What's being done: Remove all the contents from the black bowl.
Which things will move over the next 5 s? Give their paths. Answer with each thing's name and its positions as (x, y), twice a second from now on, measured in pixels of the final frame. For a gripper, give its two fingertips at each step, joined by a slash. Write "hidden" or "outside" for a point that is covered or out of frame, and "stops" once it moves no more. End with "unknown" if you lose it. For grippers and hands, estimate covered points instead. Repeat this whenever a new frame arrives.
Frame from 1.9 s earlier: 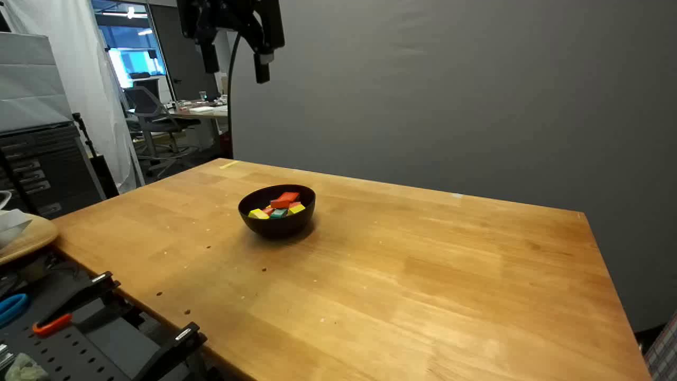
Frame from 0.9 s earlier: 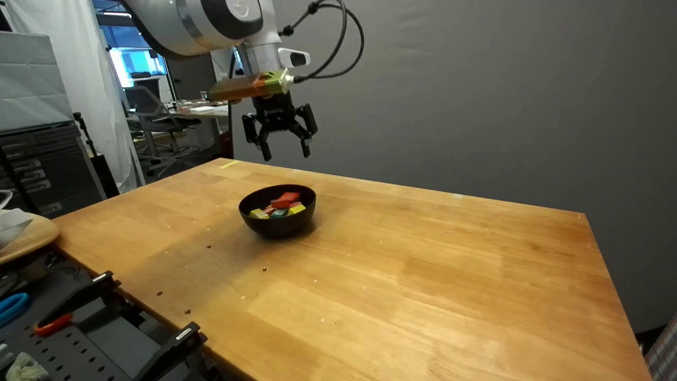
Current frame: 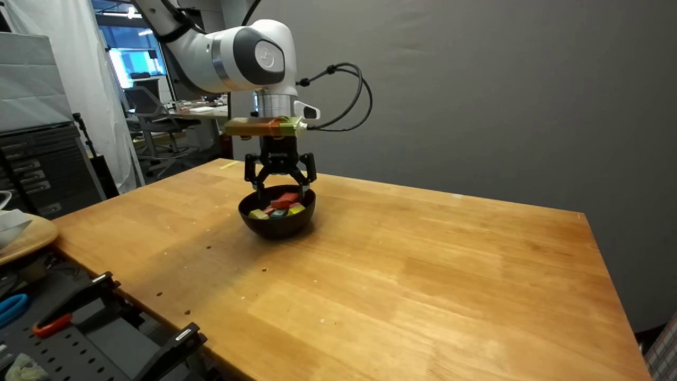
small flat red block: (280, 203) (280, 203) (279, 204) (277, 203) (275, 202) (267, 178) (234, 168) (227, 186) (220, 205) stops
gripper: (302, 202)/(264, 202) (301, 205)/(264, 200) (296, 209)/(261, 205) (288, 210)/(260, 211) (285, 205)/(271, 206) (279, 172)/(265, 176) (240, 170)/(226, 174) (231, 190)/(210, 194) (259, 169)/(227, 175) (294, 182)/(264, 177) (295, 198)/(273, 185)

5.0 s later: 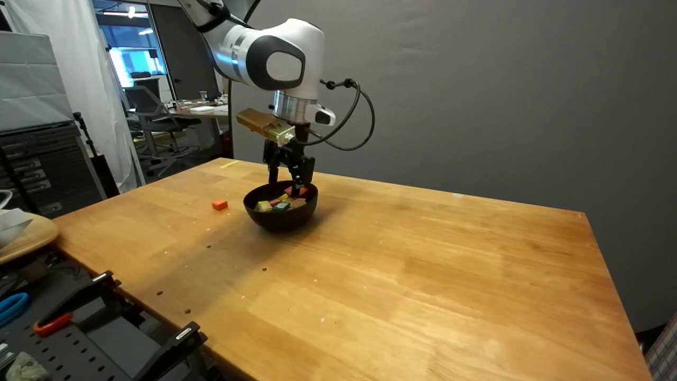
red triangular block: (296, 192) (294, 193) (297, 193) (302, 194) (302, 194) (303, 194) (303, 194) (303, 194) (303, 194) (303, 194) (313, 193)
gripper: (295, 198)/(273, 185) (303, 193)/(279, 182) (306, 192)/(286, 184) (312, 191)/(291, 183) (307, 182)/(286, 171) (304, 187)/(283, 175) (302, 199)/(281, 187) (301, 202)/(282, 190) (308, 200)/(287, 187) (311, 206)/(295, 196) (310, 204)/(298, 196)

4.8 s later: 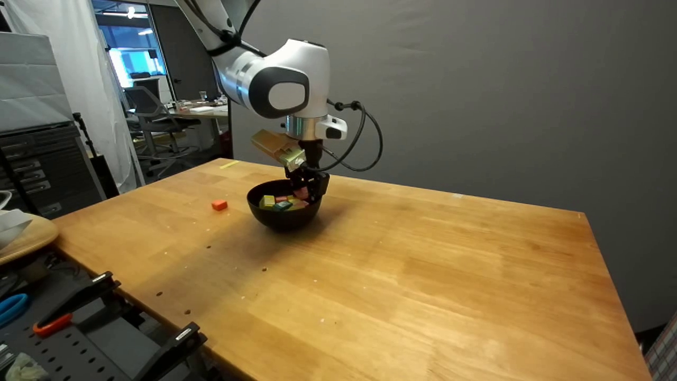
red triangular block: (304, 195) (327, 192) (349, 189) (355, 214) (349, 246) (346, 253) stops
gripper: (312, 207)/(297, 197) (307, 184)/(295, 177) (343, 168)/(331, 161) (366, 233)/(354, 223) (359, 231)/(339, 215) (312, 168)/(291, 158) (301, 191)/(287, 186) (317, 195)/(293, 189) (324, 195)/(298, 189) (326, 196)/(303, 188) (315, 179)/(290, 172)

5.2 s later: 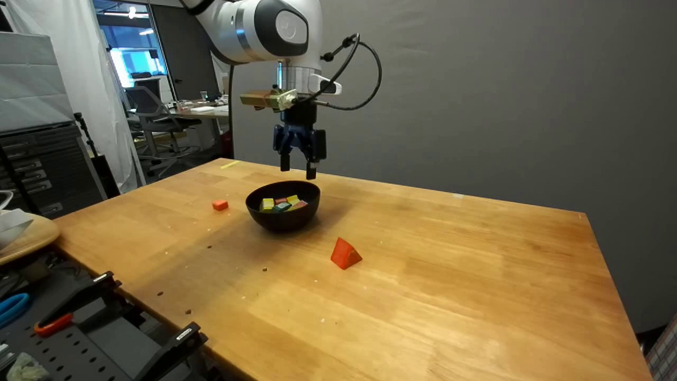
chunky red block: (300, 206) (300, 206) (300, 206) (297, 207) (295, 207) (293, 206) (294, 203) (294, 186) (289, 153) (270, 164) (268, 171)
gripper: (311, 180)/(286, 172) (303, 182)/(277, 172) (303, 203)/(280, 191) (306, 213)/(288, 201) (305, 212)/(291, 203) (303, 207)/(295, 202) (303, 203)/(297, 198) (302, 185)/(295, 180) (296, 151)/(288, 148) (275, 160)/(267, 158) (286, 162)/(270, 158)

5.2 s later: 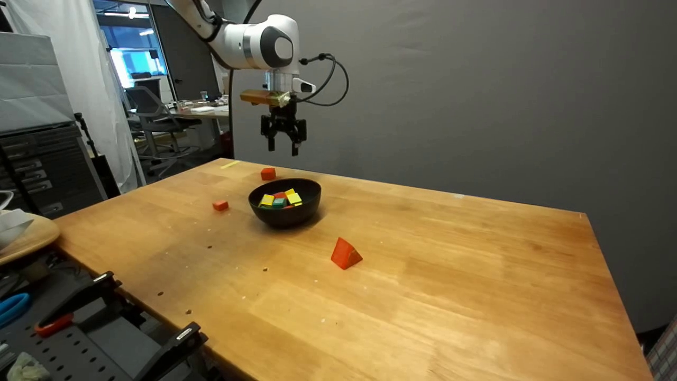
black bowl: (285, 203) (285, 203) (285, 203) (285, 203) (280, 198) (273, 192) (267, 193) (260, 197) (254, 202) stops
yellow polygonal block: (266, 201) (266, 201) (266, 201) (266, 201) hidden hidden hidden hidden (242, 206) stops
teal block: (278, 203) (278, 203) (278, 203) (278, 203) hidden hidden hidden hidden (261, 201) stops
gripper: (294, 156)/(273, 152) (323, 161)/(296, 159) (329, 161)/(297, 159) (324, 172)/(293, 169) (318, 197)/(288, 193) (305, 203)/(278, 199) (296, 192)/(271, 188) (288, 188)/(262, 184) (273, 187)/(247, 184) (254, 191)/(227, 186) (269, 210)/(245, 200)

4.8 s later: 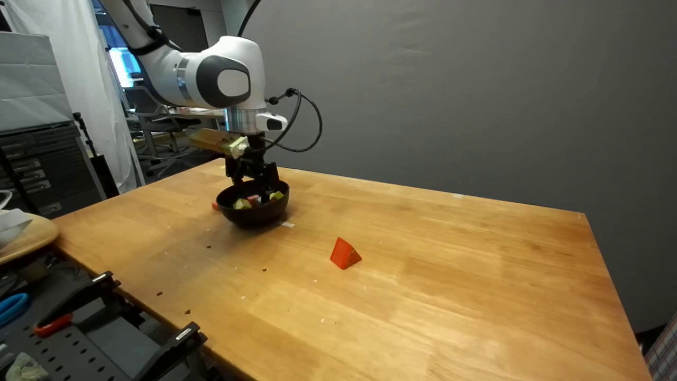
yellow polygonal block: (242, 206) (242, 206) (243, 205) (242, 206) (242, 206) (242, 190) (279, 180) (342, 166) (367, 180) (364, 201) (359, 205)
gripper: (265, 204)/(240, 195) (270, 208)/(246, 197) (267, 209)/(242, 201) (255, 215)/(241, 212) (255, 214)/(241, 211) (255, 194)/(240, 192) (284, 184)/(272, 179) (358, 171)/(346, 166) (379, 185)/(368, 180) (373, 193)/(360, 185) (348, 172)/(326, 164)

